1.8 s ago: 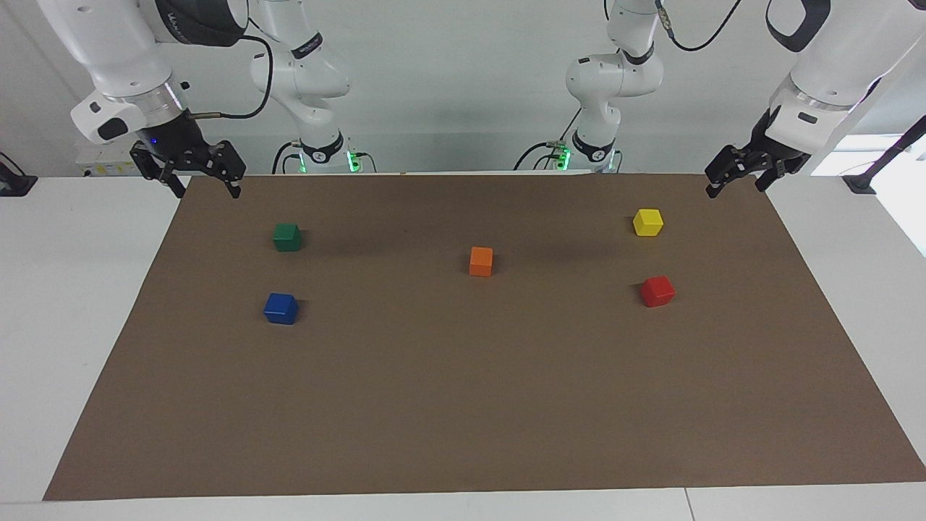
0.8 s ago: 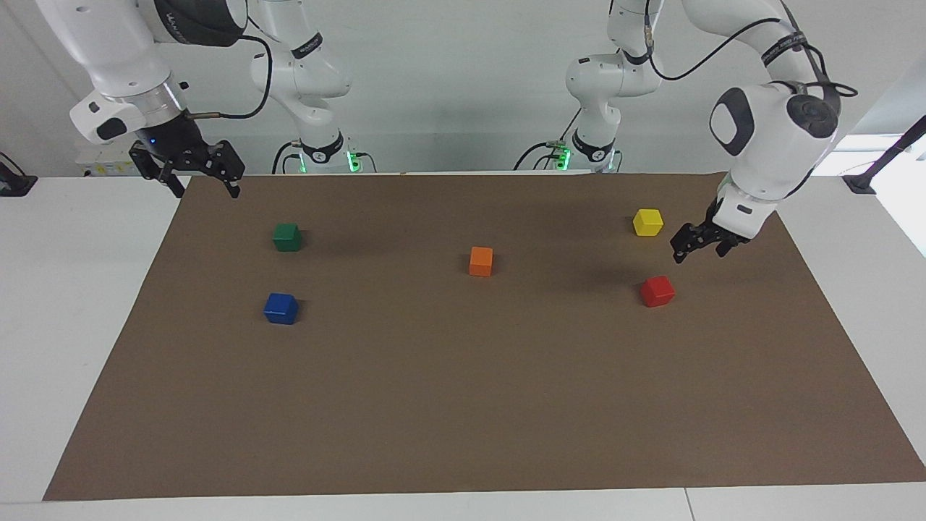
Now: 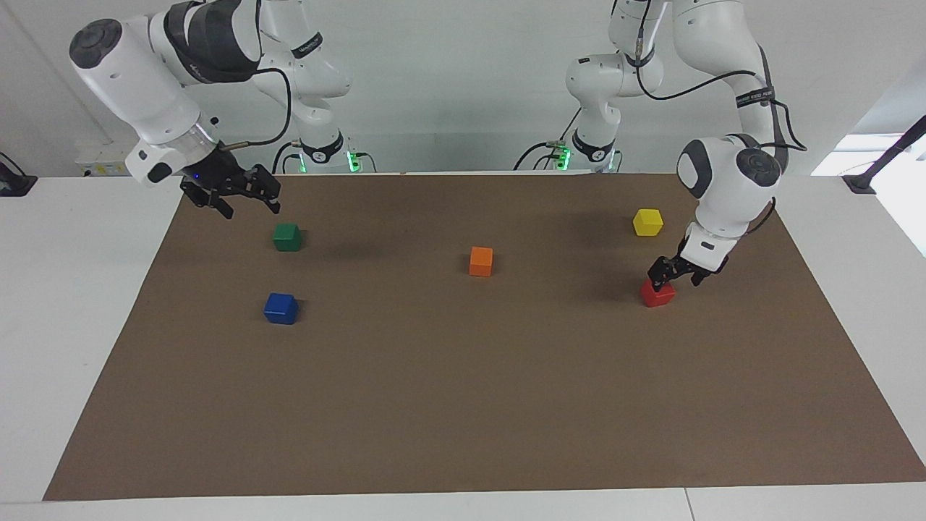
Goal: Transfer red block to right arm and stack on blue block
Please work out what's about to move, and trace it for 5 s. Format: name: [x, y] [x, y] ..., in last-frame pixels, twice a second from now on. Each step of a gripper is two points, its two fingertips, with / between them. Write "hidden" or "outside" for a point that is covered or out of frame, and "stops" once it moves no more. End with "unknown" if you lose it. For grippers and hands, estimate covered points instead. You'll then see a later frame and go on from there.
red block: [657, 291] [658, 292] [662, 268] [622, 223] [567, 210] [513, 199] [473, 183] stops
robot's left gripper: [656, 292]/[692, 286] [644, 303]/[674, 297] [656, 280]/[675, 272] [626, 240]/[633, 222] [558, 227]/[558, 204] [513, 223]/[507, 200] [472, 202]/[466, 181] stops
robot's right gripper: [239, 219]/[281, 214] [275, 249]/[303, 235] [322, 254]/[335, 233] [374, 250]/[372, 224] [418, 222]/[403, 195] [452, 203]/[427, 178] [478, 203]/[447, 181] [485, 207]/[455, 184] [490, 200]/[464, 182] [488, 188]/[468, 176] [487, 185]/[469, 173]

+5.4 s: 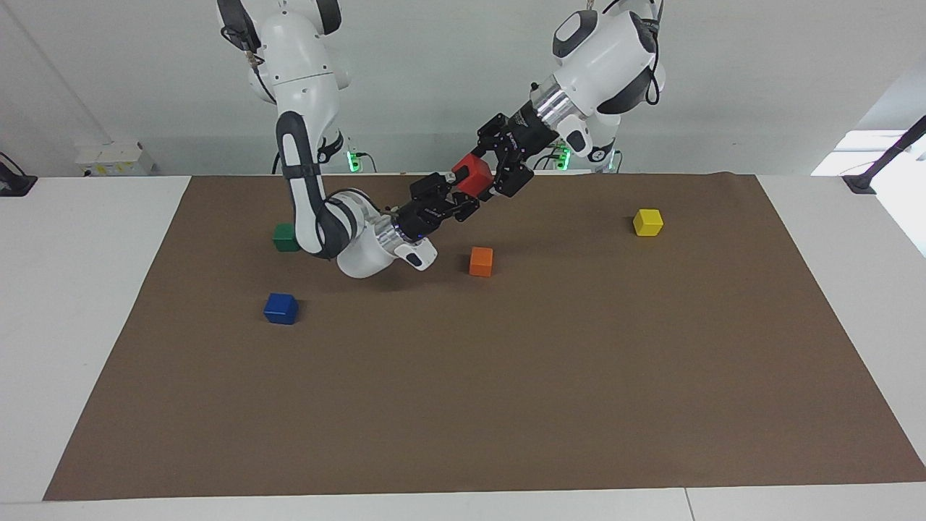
red block: [472, 177] [473, 178] [452, 175] [414, 175] [358, 192] [294, 220] [277, 256] [269, 280] [264, 294] stops
robot's left gripper: [480, 197]/[468, 164] [539, 198]/[521, 163] [636, 225]/[619, 196] [686, 234]/[697, 211] [699, 245]/[734, 232] [691, 241]/[729, 230] [706, 234]/[745, 223] [701, 230]/[743, 223] [697, 227]/[740, 221] [697, 217]/[740, 212] [697, 217]/[741, 211]
robot's right gripper: [487, 181]/[469, 170] [488, 184]/[471, 173] [469, 186]/[463, 170] [411, 187]/[420, 169] [344, 201]/[364, 189] [283, 225]/[309, 221] [267, 267]/[294, 265] [250, 286]/[277, 286] [251, 301]/[278, 300] [254, 301]/[280, 300] [259, 305]/[284, 304]

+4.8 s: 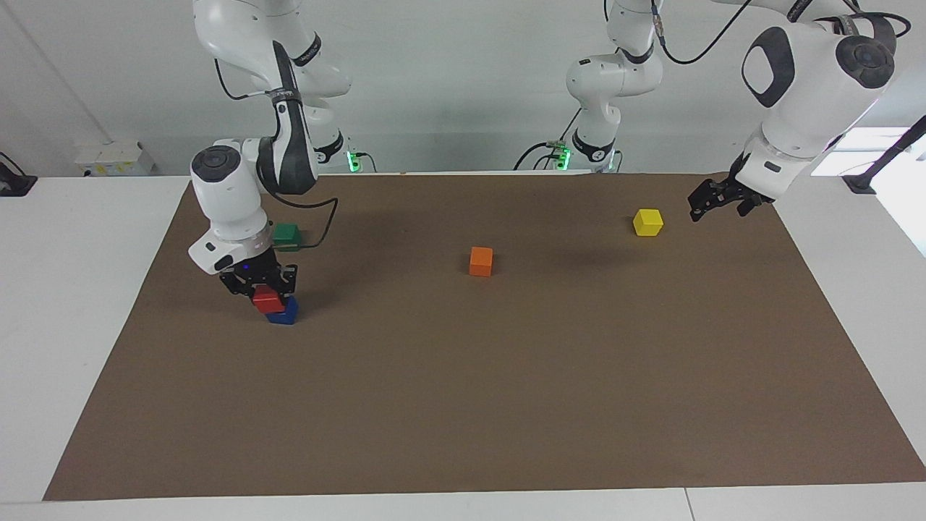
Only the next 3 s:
robot's left gripper: [696, 217]/[740, 212] [697, 217]/[740, 211] [706, 215]/[751, 210] [707, 215]/[753, 210] stops
robot's right gripper: [257, 303]/[283, 302] [257, 305]/[287, 304] [241, 289]/[285, 289] [224, 236]/[274, 236] [195, 195]/[248, 193] [182, 205]/[235, 204] [180, 205]/[234, 204]

